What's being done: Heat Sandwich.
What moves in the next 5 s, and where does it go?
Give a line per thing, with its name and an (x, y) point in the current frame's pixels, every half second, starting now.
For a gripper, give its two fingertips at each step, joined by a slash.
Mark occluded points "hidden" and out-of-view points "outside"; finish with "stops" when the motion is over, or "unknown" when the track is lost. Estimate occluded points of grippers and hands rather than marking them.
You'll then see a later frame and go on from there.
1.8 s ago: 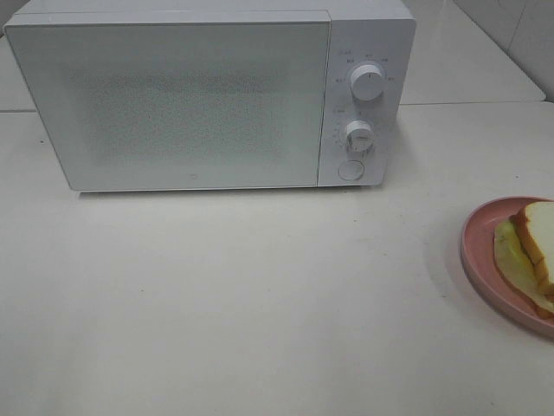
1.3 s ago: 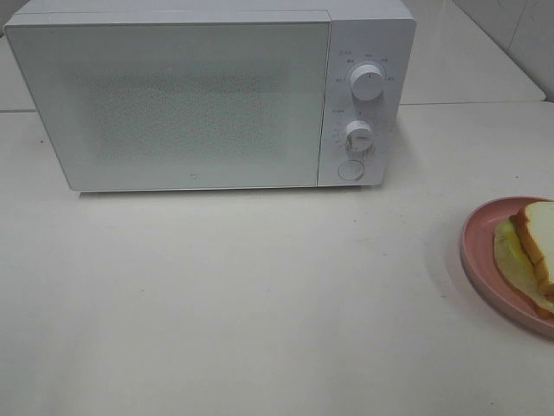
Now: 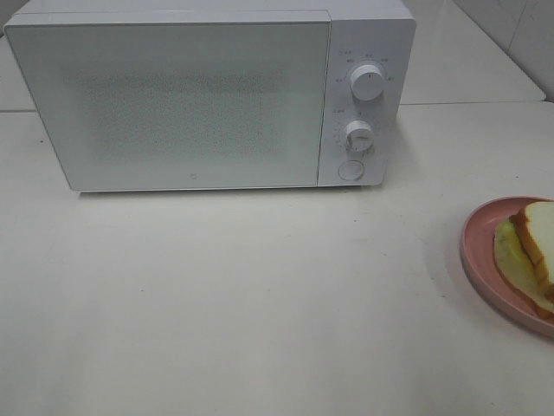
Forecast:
black robot gripper: outside outside (496, 138)/(503, 130) (451, 136)/(459, 129) (406, 141)/(416, 134) (371, 168)/(381, 163) (362, 183)/(371, 179) (375, 180)/(380, 174) (388, 177)/(390, 170) (384, 184)/(385, 177) (376, 190)/(377, 184)

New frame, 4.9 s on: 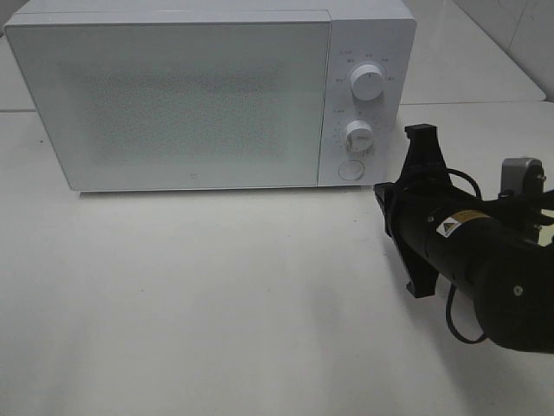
white microwave door: (177, 104) (177, 104) (177, 104) (177, 104) (177, 104) (177, 114) (165, 134) (113, 181) (74, 200) stops
black robot gripper: (377, 192)/(378, 185) (369, 185)/(370, 179) (361, 178)/(362, 172) (352, 172)/(353, 165) (349, 171)/(350, 165) (349, 171)/(350, 165) (349, 171)/(350, 165) (349, 171)/(350, 164) (347, 170)/(348, 163) (343, 173)/(344, 166) (338, 191)/(335, 185)

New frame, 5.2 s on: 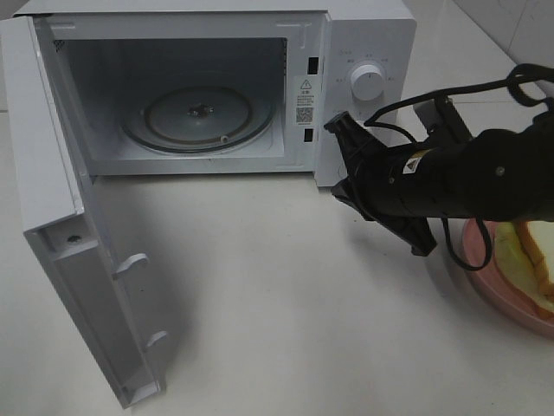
pink plate with sandwich: (535, 263) (535, 263) (535, 263) (535, 263) (535, 263) (535, 263) (535, 263) (535, 263) (536, 263) (541, 262) (546, 259)
black robot gripper: (336, 194)/(333, 188) (352, 250)/(356, 246) (385, 270)/(414, 266) (414, 269)/(483, 255) (442, 268)/(524, 251) (440, 284)/(517, 268) (431, 297)/(504, 279) (439, 299)/(495, 283) (466, 293)/(488, 281) (478, 294)/(492, 282) (488, 295)/(500, 284)

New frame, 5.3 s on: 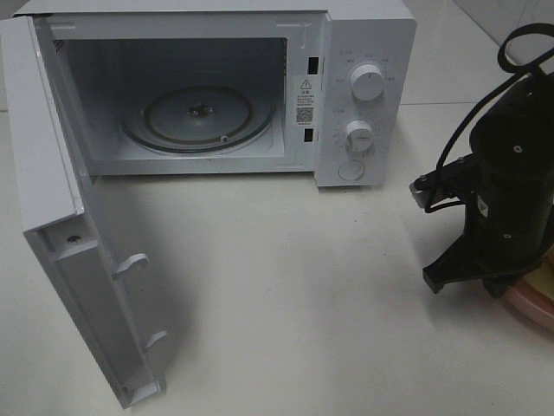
pink plate with sandwich: (548, 255) (549, 242) (550, 230) (516, 237) (483, 245) (443, 243) (398, 234) (365, 235) (334, 238) (316, 225) (296, 200)
black robot gripper: (495, 296)/(506, 285) (501, 289)/(512, 279) (507, 281)/(519, 274) (501, 287)/(510, 275) (496, 292)/(501, 275) (476, 289)/(479, 270) (447, 281)/(449, 260) (424, 279)/(425, 258) (402, 279)/(402, 258) (384, 260)/(384, 239) (366, 230)/(366, 211)

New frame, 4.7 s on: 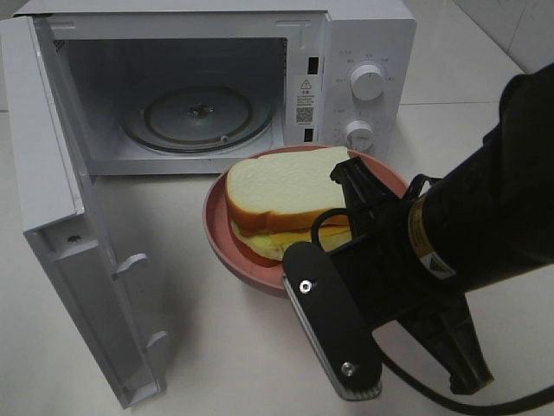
pink plate with sandwich: (308, 218) (287, 189) (269, 193) (246, 184) (234, 175) (224, 164) (213, 153) (206, 137) (205, 121) (202, 118) (205, 114)
black robot gripper: (376, 250)/(376, 229) (360, 218)/(360, 199) (346, 226)/(346, 207) (315, 214)/(315, 196) (291, 197)/(291, 181) (274, 185)/(274, 169) (258, 173)/(258, 158) (243, 157)/(243, 143) (232, 143)/(232, 130) (222, 140)/(222, 127) (219, 137)/(219, 124)

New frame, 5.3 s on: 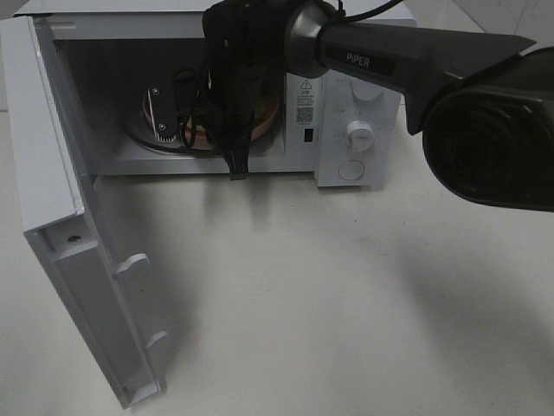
black robot gripper: (222, 134)/(222, 121) (221, 147)/(221, 113) (222, 154)/(222, 106) (227, 157)/(227, 100) (241, 168)/(239, 103) (258, 186)/(255, 112) (282, 202)/(285, 126) (319, 221)/(347, 160) (387, 237)/(430, 200) outside outside

